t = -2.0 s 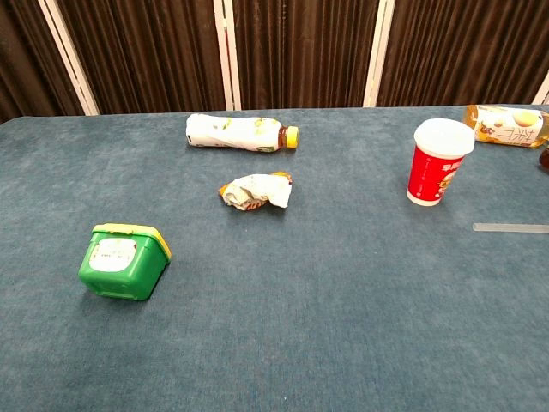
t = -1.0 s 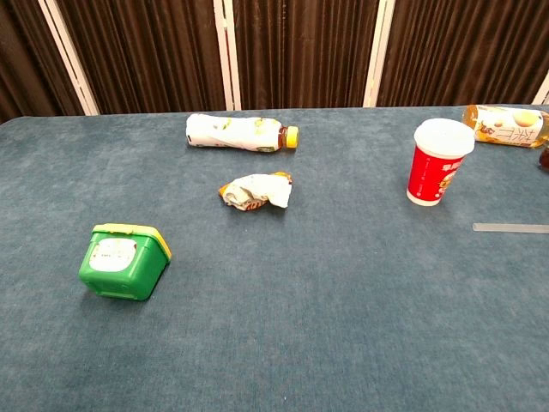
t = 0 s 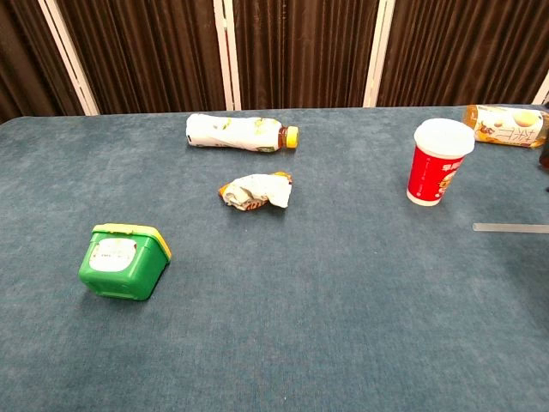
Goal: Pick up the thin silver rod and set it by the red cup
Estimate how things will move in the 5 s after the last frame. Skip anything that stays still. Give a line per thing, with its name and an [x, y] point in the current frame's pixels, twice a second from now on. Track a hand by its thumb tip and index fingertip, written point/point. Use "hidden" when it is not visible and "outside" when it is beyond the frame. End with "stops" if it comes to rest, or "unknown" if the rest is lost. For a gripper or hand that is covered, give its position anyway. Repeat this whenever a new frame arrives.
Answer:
translucent silver straw: [525, 228] [525, 228] [525, 228] [525, 228] [525, 228] [526, 229] [528, 231] [518, 201] [539, 36] hidden [520, 46]
black five-fingered robot hand: [546, 190]/[542, 163] [526, 205]/[526, 182] [511, 215]/[514, 197] [506, 224]/[510, 209] [510, 232]/[513, 219] [517, 234]/[519, 225] [517, 238]/[520, 232] [499, 202]/[503, 192] outside outside [547, 3]/[547, 0]

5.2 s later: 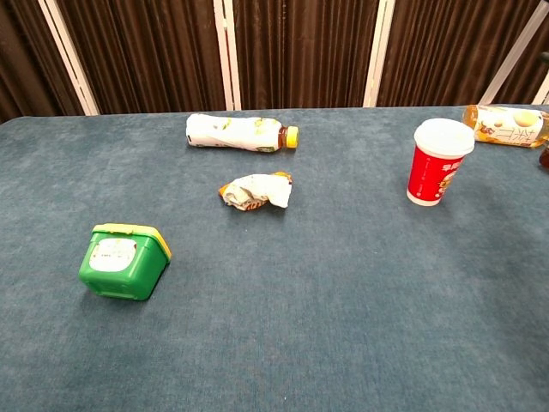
translucent silver straw: [520, 46] [511, 52] [510, 56] [503, 61] [496, 67] [492, 73] [485, 81] [463, 126] [457, 140] stops
black five-fingered robot hand: [547, 3]/[547, 0] [527, 10]/[534, 7] [521, 19]/[529, 18] [511, 27]/[519, 26] [503, 35]/[511, 35] [495, 46]/[504, 46] [486, 58]/[496, 58] [481, 67]/[490, 63] [518, 35]/[527, 30] outside outside

